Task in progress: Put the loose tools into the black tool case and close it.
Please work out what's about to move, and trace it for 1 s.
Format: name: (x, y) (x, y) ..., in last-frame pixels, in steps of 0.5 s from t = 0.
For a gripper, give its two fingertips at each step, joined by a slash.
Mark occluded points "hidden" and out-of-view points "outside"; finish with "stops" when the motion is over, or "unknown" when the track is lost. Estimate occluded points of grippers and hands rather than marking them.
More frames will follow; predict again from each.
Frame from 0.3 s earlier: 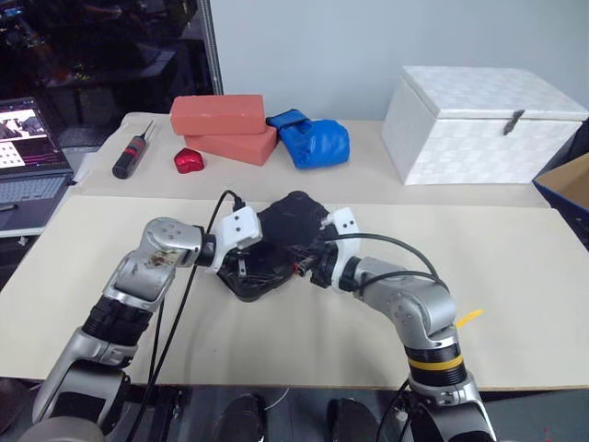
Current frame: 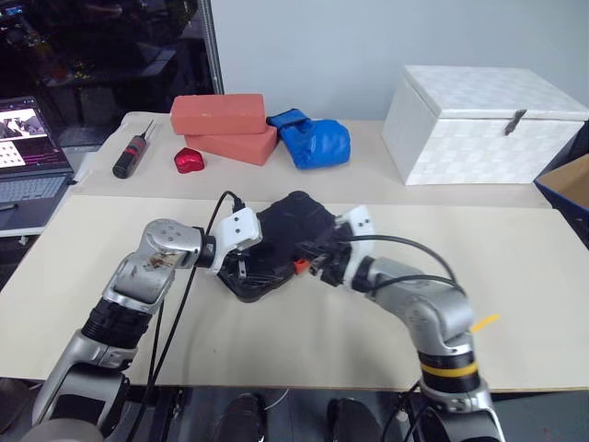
right gripper: (296, 247)/(299, 243) (306, 266)/(309, 262) (287, 257)/(290, 253)

